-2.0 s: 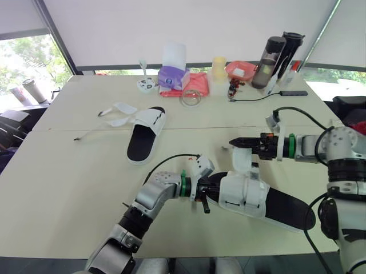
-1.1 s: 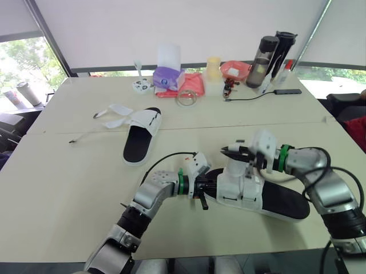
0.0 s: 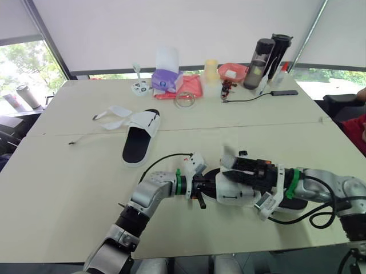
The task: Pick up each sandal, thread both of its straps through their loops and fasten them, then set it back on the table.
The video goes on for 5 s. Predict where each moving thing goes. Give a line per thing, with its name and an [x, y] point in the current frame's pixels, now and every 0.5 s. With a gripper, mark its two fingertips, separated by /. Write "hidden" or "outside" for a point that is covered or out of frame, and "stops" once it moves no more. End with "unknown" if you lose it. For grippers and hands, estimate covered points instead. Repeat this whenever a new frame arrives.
right gripper: [222, 172]/[221, 161] [235, 185]/[238, 165] [245, 170]/[257, 161] [233, 175]/[240, 173] [221, 181]/[223, 184] [214, 182]/[216, 184] [229, 180]/[231, 182] [218, 187]/[221, 188] [216, 206]/[218, 206] [214, 209]/[216, 209] [217, 202]/[219, 203]

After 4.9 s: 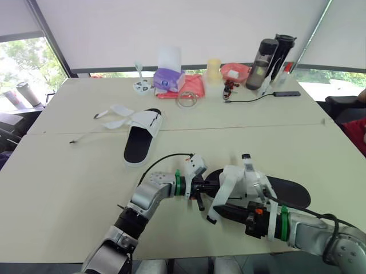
right gripper: [213, 207]/[215, 208] [234, 179]/[236, 180] [238, 182]/[240, 183] [234, 184]/[236, 185] [236, 188]/[238, 189] [232, 186]/[234, 186] [228, 183]/[230, 183] [232, 182]/[234, 183] [232, 181]/[233, 182] [230, 176]/[232, 177] [231, 177]/[233, 178]

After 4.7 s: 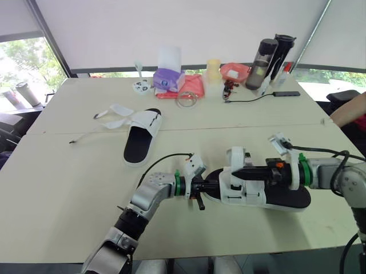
right gripper: [231, 174]/[233, 175] [231, 179]/[233, 180] [231, 184]/[232, 185] [230, 191]/[232, 190] [230, 198]/[231, 196] [235, 201]/[238, 193] [237, 212]/[245, 196] [230, 226]/[239, 210] [229, 218]/[238, 204] [228, 218]/[233, 210] [227, 219]/[229, 216]

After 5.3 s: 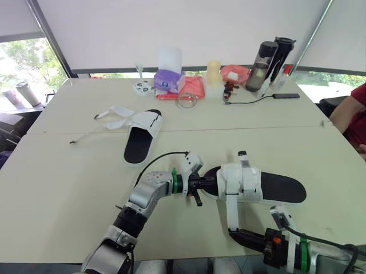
white sandal with black footbed: [252, 184] [256, 191] [259, 194] [260, 195] [260, 195] [260, 195] [260, 195] [260, 193] [260, 188] [260, 184] [260, 185]
right gripper: [228, 232]/[230, 230] [230, 244]/[231, 241] [229, 203]/[231, 204] [232, 175]/[234, 176] [232, 170]/[234, 170] [231, 169]/[233, 168] [230, 168]/[232, 166] [232, 163]/[234, 161] [237, 158]/[239, 156] [237, 156]/[239, 155] [235, 159]/[238, 155]

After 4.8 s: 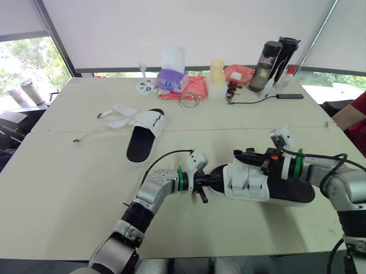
white sandal with black footbed: [260, 184] [260, 185] [260, 185] [260, 185] [260, 185] [257, 183] [262, 164] [285, 143] [301, 146] stops
left gripper: [226, 180]/[225, 179] [226, 180]/[225, 179] [225, 179]/[224, 177] [220, 176]/[218, 173] [203, 186]/[196, 169] [190, 192]/[182, 167] [191, 191]/[180, 166] [193, 191]/[183, 166] [195, 188]/[184, 165] [195, 186]/[183, 164] [174, 159]/[157, 144]
right gripper: [234, 156]/[236, 155] [235, 164]/[241, 155] [240, 166]/[250, 155] [256, 159]/[266, 156] [259, 184]/[268, 176] [247, 171]/[252, 177] [250, 154]/[254, 158] [280, 127]/[281, 132] [299, 123]/[297, 129] [297, 130]/[297, 137] [250, 147]/[258, 147]

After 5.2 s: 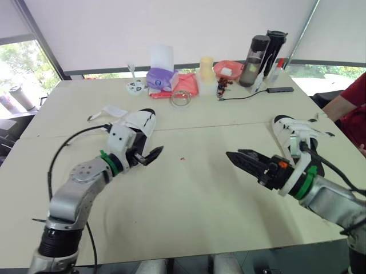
white sandal with black footbed: [144, 135] [144, 135] [144, 135] [144, 135] [144, 134] [156, 146] [177, 163] [189, 176] [189, 179] [191, 182] [194, 185]
left gripper: [164, 146]/[144, 134] [137, 130]/[122, 117] [144, 123]/[135, 118] [151, 115]/[149, 119] [150, 116]/[148, 119] [167, 130]/[165, 134] [189, 154]/[187, 157] [203, 169]/[200, 170] [211, 166]/[207, 168] [219, 165]/[212, 168] [214, 156]/[205, 162]
right gripper: [226, 152]/[238, 150] [209, 168]/[220, 154] [205, 169]/[218, 156] [202, 171]/[216, 158] [202, 170]/[216, 157] [216, 167]/[229, 155] [231, 171]/[245, 160] [237, 172]/[251, 162] [236, 170]/[251, 160] [236, 169]/[252, 159] [240, 173]/[249, 165]

